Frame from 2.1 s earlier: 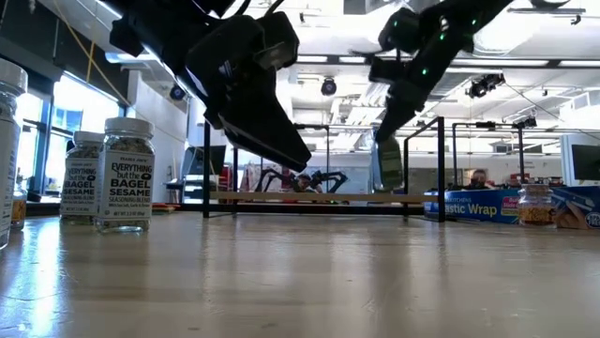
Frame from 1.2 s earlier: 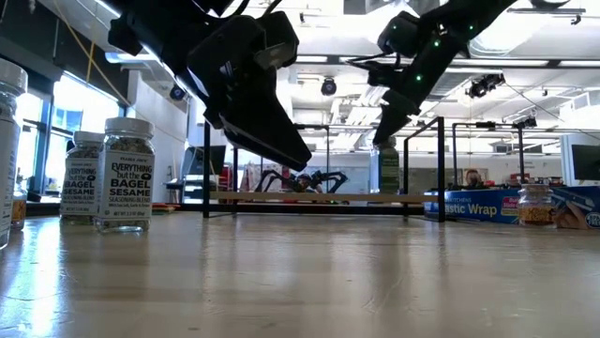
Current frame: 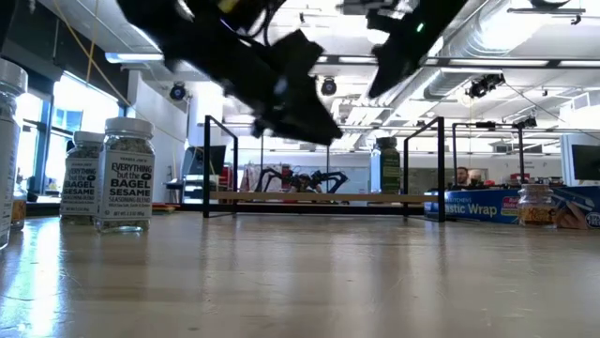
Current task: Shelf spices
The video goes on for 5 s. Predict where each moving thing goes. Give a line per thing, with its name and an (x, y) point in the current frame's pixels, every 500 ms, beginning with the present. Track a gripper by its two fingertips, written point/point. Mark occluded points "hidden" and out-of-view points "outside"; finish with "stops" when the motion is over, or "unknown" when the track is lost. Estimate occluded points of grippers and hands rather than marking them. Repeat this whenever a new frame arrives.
robot's left gripper: (334, 140)/(343, 135) (357, 138)/(358, 138) (369, 169)/(369, 169) (371, 167)/(371, 167) (368, 162)/(368, 162) (352, 148)/(352, 148) (291, 163)/(291, 163) (269, 155)/(269, 155) stops
robot's right gripper: (372, 94)/(375, 93) (409, 51)/(413, 54) (411, 47)/(415, 50) (411, 47)/(415, 50) (411, 47)/(415, 50) (401, 102)/(401, 102) (390, 160)/(389, 155) (378, 158)/(378, 154) (382, 148)/(382, 146) (382, 164)/(382, 161) (376, 160)/(377, 157)

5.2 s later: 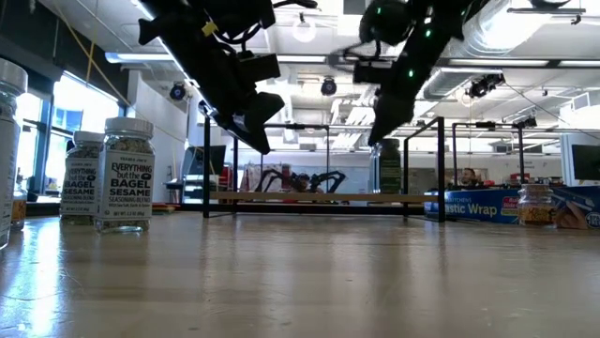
robot's left gripper: (269, 151)/(269, 151) (264, 129)/(264, 129) (243, 55)/(243, 55) (243, 56)/(243, 56) (243, 56)/(243, 56) (245, 52)/(245, 52) outside outside outside (17, 111)/outside (24, 135)/outside
robot's right gripper: (368, 144)/(368, 141) (353, 130)/(355, 133) (337, 101)/(337, 105) (337, 98)/(337, 104) (346, 84)/(347, 92) (353, 74)/(354, 84) (358, 69)/(359, 79) stops

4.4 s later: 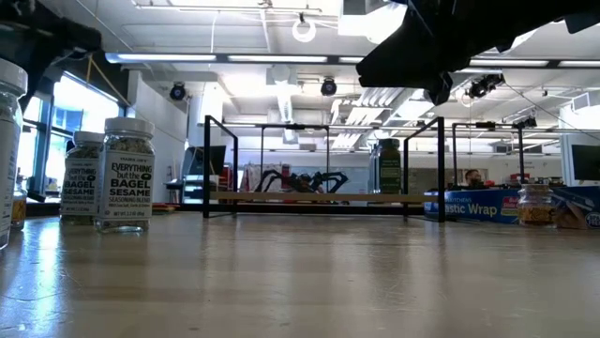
green oregano jar: hidden hidden hidden (131, 163) (234, 165) (363, 164) (370, 168) (378, 172) (385, 176) (395, 178) (398, 179)
robot's left gripper: (21, 114)/outside (21, 130)/outside (51, 120)/outside (170, 106)/(131, 91) (233, 145)/(205, 133) (335, 161)/(337, 145) (336, 151)/(343, 131) (354, 185)/(364, 168) (360, 188)/(373, 177) (369, 171)/(383, 165) (352, 196)/(364, 193)
robot's right gripper: (356, 73)/(359, 82) (357, 73)/(359, 82) (358, 76)/(360, 85) (361, 82)/(363, 91) (389, 75)/(390, 83) (407, 40)/(409, 48) outside (436, 219)/(427, 224) (419, 204)/(417, 202) (449, 96)/(438, 101) (403, 79)/(385, 95)

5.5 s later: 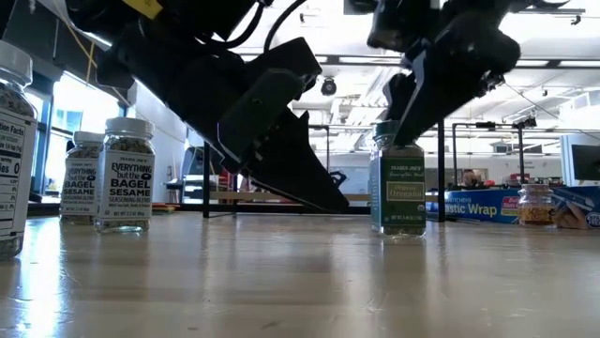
green oregano jar: (398, 179) (395, 164) (396, 128) (400, 160) (398, 162) stops
robot's left gripper: (332, 207)/(344, 208) (332, 206)/(344, 208) (333, 205)/(346, 206) (331, 208)/(343, 209) (331, 208)/(343, 209) (330, 208)/(343, 209) (330, 208)/(343, 209) (330, 208)/(343, 209) (330, 208)/(343, 209) (281, 61)/(288, 42) (149, 59)/(147, 38)
robot's right gripper: (397, 147)/(379, 151) (384, 115)/(378, 121) (388, 102)/(385, 103) (391, 135)/(388, 134) (388, 141)/(386, 140) (388, 142)/(387, 140) (388, 141)/(386, 138) (389, 141)/(389, 137) (384, 106)/(383, 106) (378, 46)/(376, 60) (324, 38)/(325, 59)

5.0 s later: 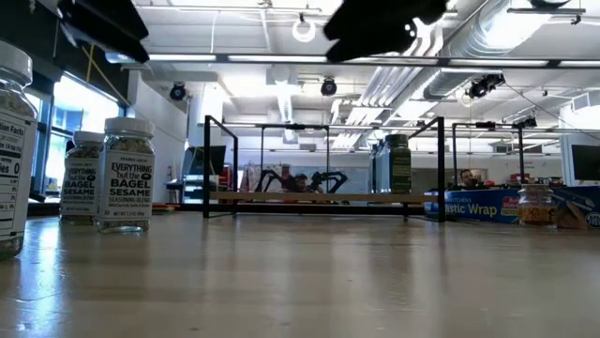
white-lidded bagel seasoning jar: (126, 176) (130, 176) (133, 176) (134, 177) (135, 177) (135, 177) (136, 177) (173, 120) (260, 76) (336, 105) (341, 154)
robot's left gripper: (149, 59)/(147, 38) (145, 121)/(151, 107) (161, 103)/(161, 97) (160, 120)/(156, 114) (161, 112)/(155, 105) (151, 126)/(158, 120) (152, 151)/(159, 152) (175, 118)/(179, 111) (291, 12)/outside (346, 90)/(348, 85) (347, 143)/(347, 145)
robot's right gripper: (324, 38)/(325, 59) (295, 40)/(301, 63) (294, 35)/(299, 60) (294, 36)/(299, 60) (294, 36)/(299, 60) (294, 36)/(299, 60) (295, 36)/(300, 60) (339, 34)/(332, 56) outside outside outside

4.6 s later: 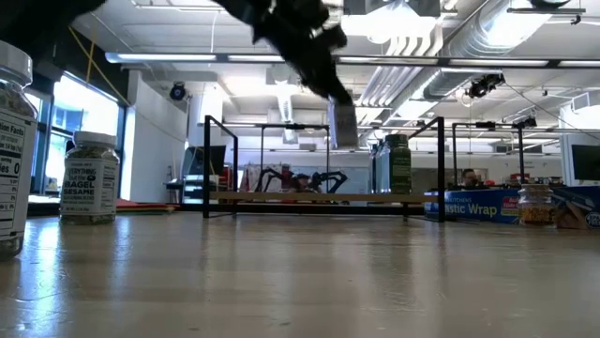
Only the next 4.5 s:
white-lidded bagel seasoning jar: (342, 123) (341, 161) (351, 159) (351, 165) (352, 170) (352, 171) (352, 171) (359, 171) stops
robot's left gripper: (349, 108)/(350, 105) (347, 145)/(347, 147) (356, 142)/(357, 144) (357, 148)/(358, 150) (359, 149)/(360, 152) (357, 136)/(360, 138) (339, 149)/(339, 149) (344, 175)/(345, 175) (345, 171)/(346, 171) (326, 104)/(326, 104)
robot's right gripper: outside outside outside outside/(449, 12) outside/(449, 10) outside/(449, 11) (449, 6)/(457, 23) (450, 9)/(458, 25) stops

